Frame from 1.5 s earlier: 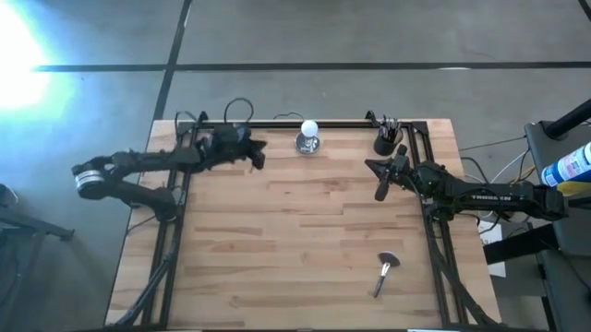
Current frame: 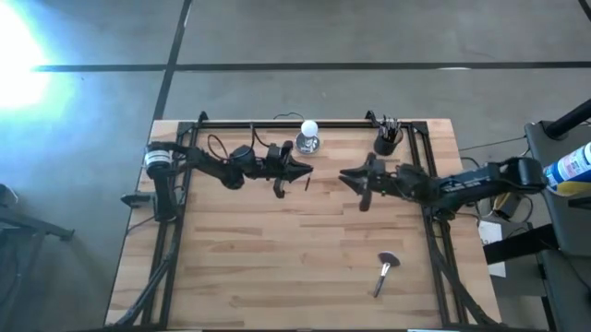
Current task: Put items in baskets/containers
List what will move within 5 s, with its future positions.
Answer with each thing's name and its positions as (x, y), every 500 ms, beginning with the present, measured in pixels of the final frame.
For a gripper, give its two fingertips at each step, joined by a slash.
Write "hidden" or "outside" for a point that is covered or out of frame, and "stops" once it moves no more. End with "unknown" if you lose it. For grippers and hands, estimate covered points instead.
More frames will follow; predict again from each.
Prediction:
thin makeup brush: (308, 179) (313, 179) (317, 178) (333, 168) (366, 142) (388, 124) (389, 126) stops
robot's left gripper: (312, 168)/(312, 168) (313, 170)/(313, 170) (313, 170)/(313, 170) (311, 169)/(310, 172) (308, 174)/(307, 178) (308, 174)/(307, 178) (308, 175)/(307, 178) (308, 177)/(308, 181) (305, 179)/(304, 181) stops
robot's right gripper: (340, 177)/(341, 173) (312, 179)/(314, 171) (306, 174)/(307, 172) (324, 166)/(324, 166) (356, 139)/(356, 138) (384, 117)/(385, 117) (387, 118)/(388, 118) (384, 120)/(390, 119) (386, 136)/(387, 135) (370, 193)/(370, 193) (373, 241)/(374, 241)

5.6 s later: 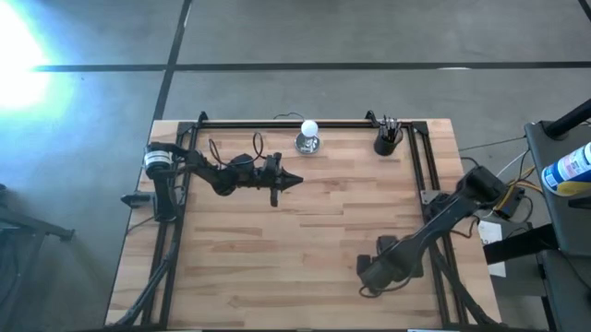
fan makeup brush: hidden hidden hidden (343, 229) (338, 195) (334, 165) (373, 123) (388, 117) (388, 121) (386, 125) (386, 125)
robot's left gripper: (303, 180)/(303, 180) (303, 180)/(303, 180) (303, 180)/(303, 180) (302, 178)/(302, 178) (300, 176)/(300, 176) (299, 177)/(299, 177) (299, 177)/(299, 177) (299, 177)/(299, 177) (299, 177)/(299, 177) (299, 176)/(299, 176) (286, 169)/(286, 169)
robot's right gripper: (382, 271)/(390, 271) (377, 269)/(383, 268) (364, 256)/(367, 255) (347, 238)/(349, 236) (337, 199)/(339, 198) (326, 182)/(327, 179) (371, 118)/(373, 116) (389, 120)/(391, 119) (384, 123)/(387, 122) (385, 125)/(390, 123) (371, 142)/(371, 142)

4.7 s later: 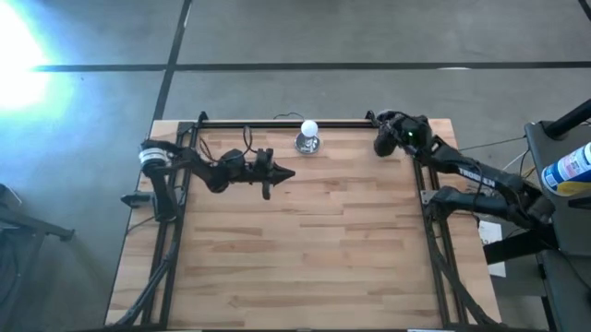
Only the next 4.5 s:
robot's left gripper: (296, 174)/(296, 174) (277, 170)/(277, 170) (251, 176)/(251, 176) (242, 175)/(242, 175) (232, 171)/(232, 171) stops
robot's right gripper: (386, 127)/(390, 125) (367, 153)/(367, 153) (376, 164)/(376, 164) stops

